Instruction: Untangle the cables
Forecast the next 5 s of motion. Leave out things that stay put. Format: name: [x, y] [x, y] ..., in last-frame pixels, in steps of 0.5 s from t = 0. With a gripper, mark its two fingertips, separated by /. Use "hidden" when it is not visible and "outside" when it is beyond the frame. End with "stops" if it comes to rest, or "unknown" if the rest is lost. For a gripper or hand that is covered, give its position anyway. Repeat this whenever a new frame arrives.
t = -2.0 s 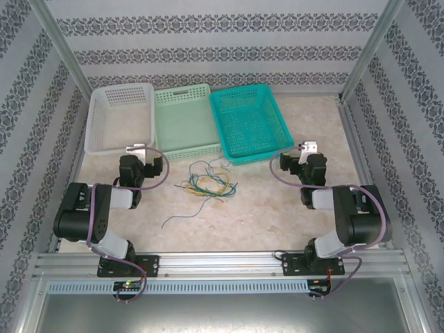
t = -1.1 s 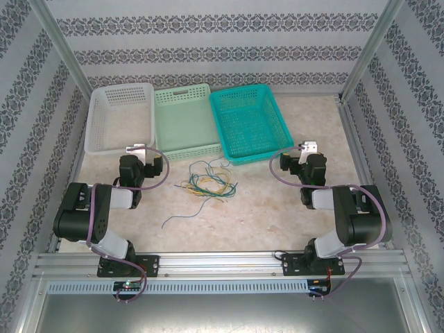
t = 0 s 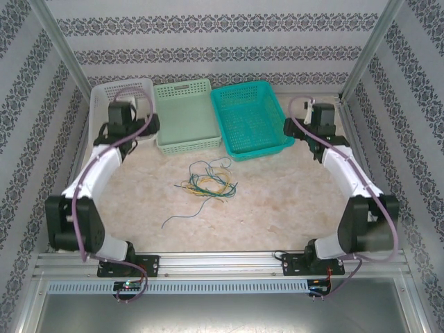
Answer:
white plastic basket: [123, 114] [123, 114] [137, 112] [159, 111] stops
light green plastic basket: [186, 117] [186, 117] [199, 115] [220, 115] stops
teal plastic basket: [251, 120] [251, 120] [262, 120] [282, 121] [287, 121] stops
tangle of blue, green and yellow cables: [208, 185] [208, 185] [208, 185] [208, 185] [208, 185] [209, 184] [211, 183] [213, 182] [216, 178] [218, 177] [220, 181]
green cable: [210, 184] [210, 184] [210, 184] [210, 184] [210, 184] [211, 184] [213, 182] [215, 181] [217, 177] [219, 175] [221, 179]
robot's left gripper: [128, 124]/[153, 120] [148, 127]/[166, 125] [165, 132]/[172, 131] [187, 136]/[194, 136] [177, 136]/[200, 137] [162, 141]/[186, 141] [165, 151]/[189, 152] [171, 149]/[193, 150] [197, 154]/[216, 158] [212, 156]/[226, 160] [210, 161]/[217, 164]
robot's right gripper: [290, 124]/[310, 127] [282, 133]/[298, 135] [293, 140]/[296, 141] [311, 148]/[318, 150] [307, 139]/[330, 142] [241, 169]/[257, 167] [228, 176]/[235, 176] [236, 167]/[236, 167] [236, 154]/[236, 154] [237, 149]/[237, 149] [241, 158]/[241, 158]

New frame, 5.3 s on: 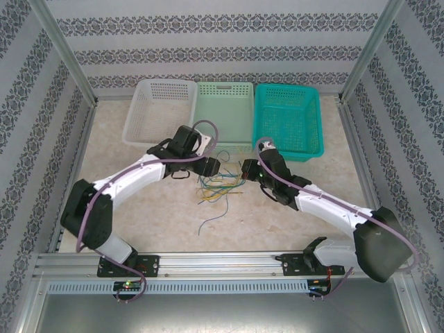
tangle of blue, green and yellow cables: [221, 184] [222, 179] [222, 175] [222, 174] [226, 177] [230, 180] [231, 179] [231, 174] [226, 167] [225, 169] [226, 175]
green cable: [222, 181] [223, 177] [223, 173] [224, 172] [229, 174] [233, 177] [234, 175] [234, 171] [229, 164] [227, 165] [228, 169]
robot's left gripper: [202, 161]/[217, 167] [209, 197]/[219, 208] [206, 210]/[217, 221] [207, 207]/[216, 215] [215, 207]/[216, 208] [208, 199]/[209, 203] [210, 208]/[218, 220] [216, 190]/[228, 203] [210, 160]/[226, 173] [225, 166]/[225, 166] [224, 164]/[224, 164]
robot's right gripper: [244, 164]/[245, 164] [240, 157]/[240, 157] [242, 153]/[243, 153] [245, 150]/[245, 150] [252, 153]/[252, 153] [263, 170]/[263, 170] [261, 156]/[261, 156] [255, 148]/[255, 148] [239, 136]/[239, 136] [239, 139]/[240, 139] [248, 147]/[259, 151]

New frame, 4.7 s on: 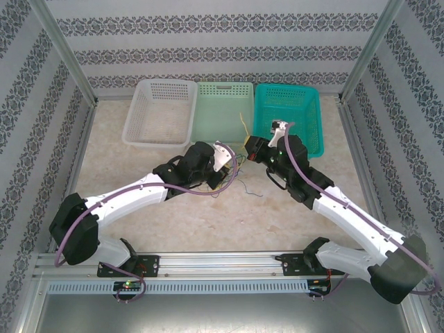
tangle of blue, green and yellow cables: [226, 172] [225, 177] [229, 180] [231, 184] [232, 189] [233, 192] [232, 192] [232, 194] stops
green cable: [228, 168] [228, 170] [231, 173] [233, 176] [233, 181] [233, 185] stops
robot's left gripper: [226, 167]/[226, 167] [222, 162]/[222, 162] [228, 166]/[228, 166] [229, 168]/[229, 168] [226, 173]/[226, 174] [223, 175]/[223, 175] [223, 173]/[223, 173] [216, 173]/[216, 173] [211, 180]/[212, 180] stops
robot's right gripper: [247, 139]/[247, 139] [249, 156]/[261, 159] [233, 166]/[246, 167] [241, 162]/[248, 161] [253, 169]/[254, 169] [256, 173]/[257, 172] [258, 170]/[259, 170] [261, 173]/[267, 169] [262, 178]/[271, 177] [261, 181]/[275, 180] [258, 190]/[271, 183]

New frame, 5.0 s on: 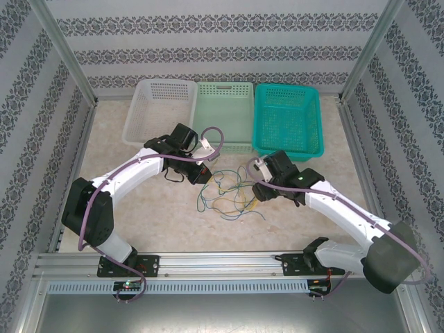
tangle of blue, green and yellow cables: [230, 195] [230, 195] [228, 194] [228, 191] [230, 189] [232, 188] [232, 188] [232, 188] [232, 188] [232, 187] [230, 183]
green cable: [234, 185] [234, 185] [233, 183] [238, 177] [241, 173] [238, 173] [238, 173] [238, 173] [238, 173] [235, 171] [229, 166]
robot's left gripper: [211, 179]/[211, 179] [211, 179]/[211, 179] [209, 177]/[210, 177] [205, 175]/[205, 175] [203, 176]/[203, 176] [201, 172]/[210, 177] [201, 161]/[212, 169] [218, 156]/[226, 163] [224, 155]/[229, 159] [225, 150]/[225, 150] [209, 144]/[209, 144]
robot's right gripper: [258, 190]/[271, 183] [260, 192]/[270, 183] [263, 189]/[264, 188] [266, 181]/[266, 181] [270, 171]/[270, 171] [263, 175]/[263, 175] [265, 177]/[265, 177] [263, 176]/[263, 176] [263, 177]/[263, 177] [265, 178]/[265, 178] [269, 178]/[270, 178]

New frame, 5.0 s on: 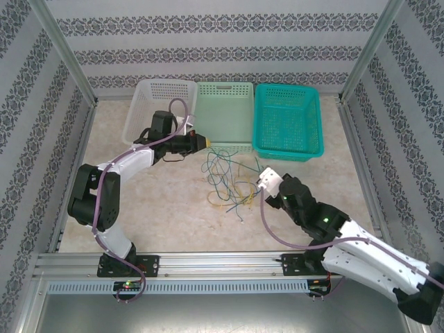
tangle of blue, green and yellow cables: [230, 183] [227, 185] [223, 186] [222, 189] [225, 198] stops
green cable: [229, 166] [221, 168] [213, 169] [205, 171] [212, 175] [207, 172] [207, 171] [205, 169] [202, 161] [198, 164] [198, 164]
robot's left gripper: [209, 144]/[209, 144] [201, 137]/[201, 137] [202, 139]/[202, 139] [195, 139]/[195, 139] [196, 137]/[196, 137] [187, 129]/[187, 129] [188, 131]/[188, 131] [183, 132]/[183, 132] [168, 130]/[169, 130] stops
robot's right gripper: [270, 178]/[270, 178] [263, 185]/[277, 171] [249, 178]/[267, 163] [244, 166]/[261, 159] [230, 176]/[245, 172] [229, 173]/[244, 169] [219, 170]/[234, 168] [226, 160]/[227, 160] [235, 162]/[235, 162] [231, 156]/[244, 160] [209, 191]/[224, 186]

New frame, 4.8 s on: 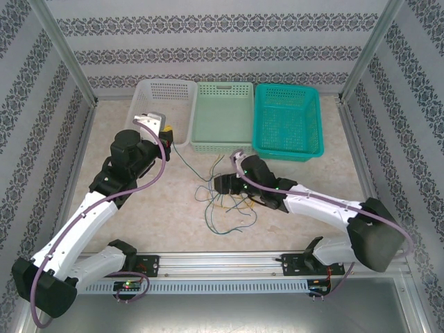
green cable: [198, 164] [197, 164] [192, 157] [194, 161] [199, 175] [199, 177] [195, 169] [178, 149] [164, 123] [167, 116] [173, 124]
robot's left gripper: [170, 128]/[171, 128] [171, 129]/[171, 129] [157, 120]/[158, 121] [163, 121]/[163, 121] [192, 144]/[192, 144] [186, 136]/[186, 136] [171, 127]/[171, 127] [158, 120]/[158, 120] [134, 87]/[135, 87] [141, 91]/[141, 91] [124, 102]/[150, 98]
robot's right gripper: [216, 181]/[229, 178] [205, 190]/[214, 186] [222, 181]/[222, 181] [235, 173]/[236, 173] [229, 165]/[230, 165] [212, 170]/[213, 170] [233, 168]/[234, 168] [235, 172]/[235, 172] [226, 176]/[226, 176] [224, 178]/[225, 178] [228, 175]/[228, 175]

